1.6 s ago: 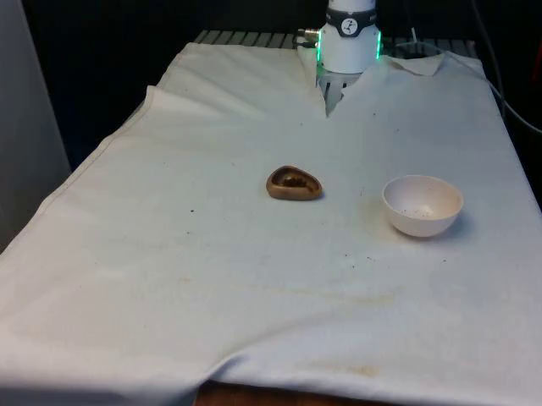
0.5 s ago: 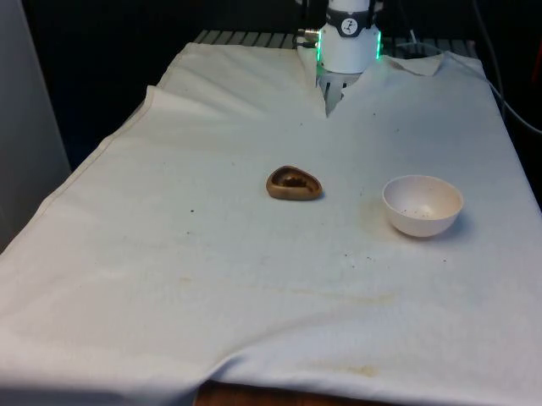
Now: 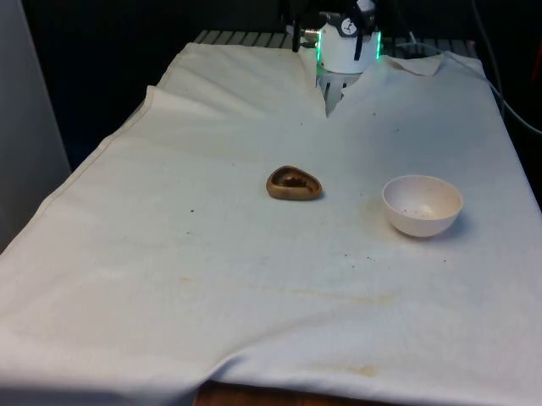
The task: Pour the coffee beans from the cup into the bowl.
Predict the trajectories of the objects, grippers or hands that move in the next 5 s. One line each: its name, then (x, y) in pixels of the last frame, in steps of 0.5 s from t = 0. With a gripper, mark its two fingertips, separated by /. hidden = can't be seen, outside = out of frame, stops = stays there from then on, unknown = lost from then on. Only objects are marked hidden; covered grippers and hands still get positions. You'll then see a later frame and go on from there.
black gripper: (295, 51)/(357, 59) (282, 78)/(340, 88) (270, 105)/(324, 117) (261, 126)/(312, 139) (254, 144)/(302, 157) (240, 154)/(285, 172) (243, 162)/(284, 177) (240, 168)/(281, 182) (239, 168)/(281, 183) (240, 169)/(281, 183) (246, 173)/(273, 182)

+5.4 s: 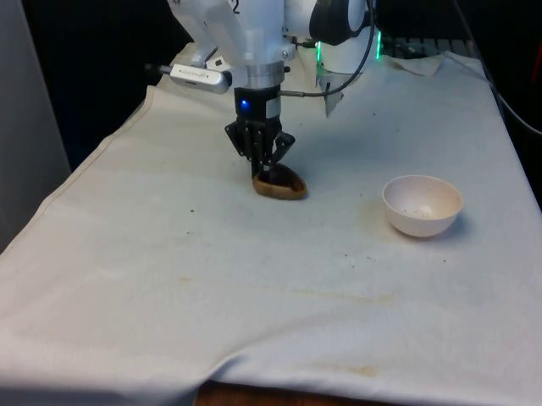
wooden cup: (279, 183) (279, 183) (286, 176) (302, 159) (325, 147) (353, 140) (372, 134) (382, 132) (388, 133) (388, 140) (391, 147)
coffee beans: (279, 180) (279, 180) (285, 173) (302, 157) (325, 144) (353, 137) (372, 131) (383, 129) (389, 132) (390, 138) (394, 146)
black gripper: (255, 178)/(263, 180) (255, 178)/(263, 180) (260, 171)/(268, 174) (276, 155)/(284, 158) (297, 144)/(306, 146) (322, 138)/(334, 139) (339, 132)/(351, 133) (349, 128)/(361, 129) (354, 127)/(367, 129) (355, 132)/(368, 134) (358, 138)/(371, 141)

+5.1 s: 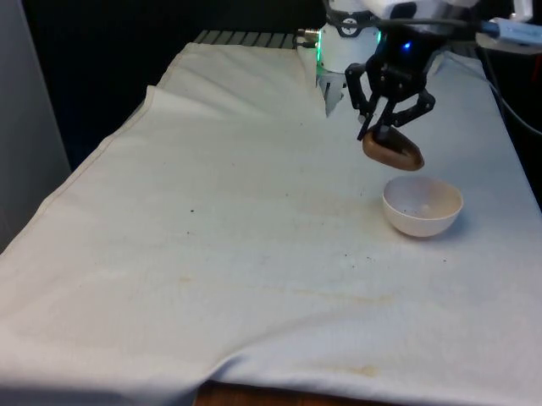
wooden cup: (392, 149) (405, 149) (404, 147) (400, 148) (396, 148) (397, 151) (391, 152) (389, 149) (394, 145) (396, 143) (406, 135)
coffee beans: (395, 147) (407, 147) (406, 145) (404, 145) (400, 145) (404, 149) (400, 149) (395, 149) (414, 212) (416, 215) (420, 217)
black gripper: (359, 139)/(372, 142) (373, 137)/(386, 140) (373, 134)/(385, 138) (371, 132)/(382, 137) (368, 130)/(378, 136) (371, 131)/(380, 137) (368, 129)/(376, 136) (368, 124)/(376, 131) (376, 118)/(382, 125) (381, 114)/(386, 120) (394, 106)/(397, 112)

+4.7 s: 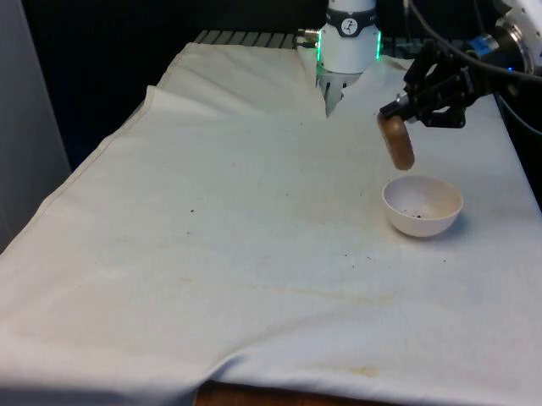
wooden cup: (396, 141) (412, 131) (422, 127) (432, 122) (439, 120) (444, 118) (445, 118) (443, 120) (440, 102) (441, 97) (445, 95)
black gripper: (382, 112)/(386, 118) (401, 101)/(404, 108) (414, 97)/(416, 104) (427, 92)/(427, 99) (436, 90)/(435, 97) (443, 88)/(442, 95) (446, 88)/(444, 95) (445, 90)/(443, 97) (445, 72)/(442, 79) (448, 65)/(445, 74) (454, 64)/(450, 72)

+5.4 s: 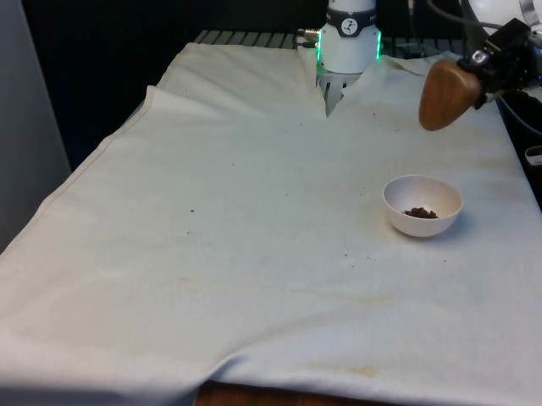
wooden cup: (447, 94) (443, 93) (435, 94) (412, 83) (396, 67) (380, 49) (363, 34) (347, 22) (336, 21) (330, 29) (327, 39)
black gripper: (459, 63)/(455, 71) (455, 62)/(451, 71) (447, 62)/(444, 71) (421, 50)/(418, 59) (401, 32)/(400, 42) (383, 12)/(382, 23) (364, 2)/(364, 7) (346, 0)/(347, 1) (334, 0)/(335, 0) (327, 0)/(329, 4) (322, 5)/(324, 14)

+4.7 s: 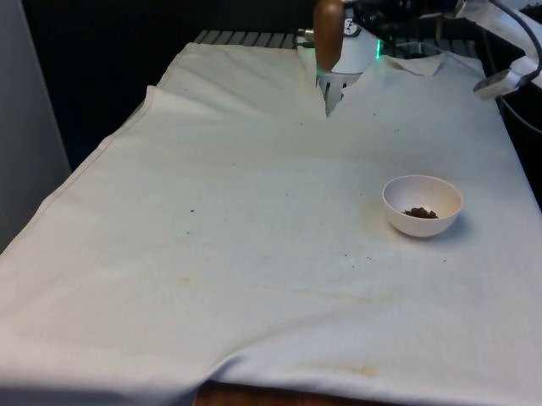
wooden cup: (329, 32) (325, 44) (317, 56) (311, 67) (307, 77) (302, 86) (298, 95) (295, 103) (292, 112) (294, 118) (299, 122)
black gripper: (325, 0)/(327, 7) (320, 8)/(323, 19) (308, 20)/(312, 31) (299, 32)/(303, 42) (295, 44)/(299, 53) (289, 55)/(294, 64) (283, 65)/(289, 74) (277, 75)/(284, 83) (274, 85)/(280, 92) (274, 95)/(281, 101) (279, 99)/(287, 105)

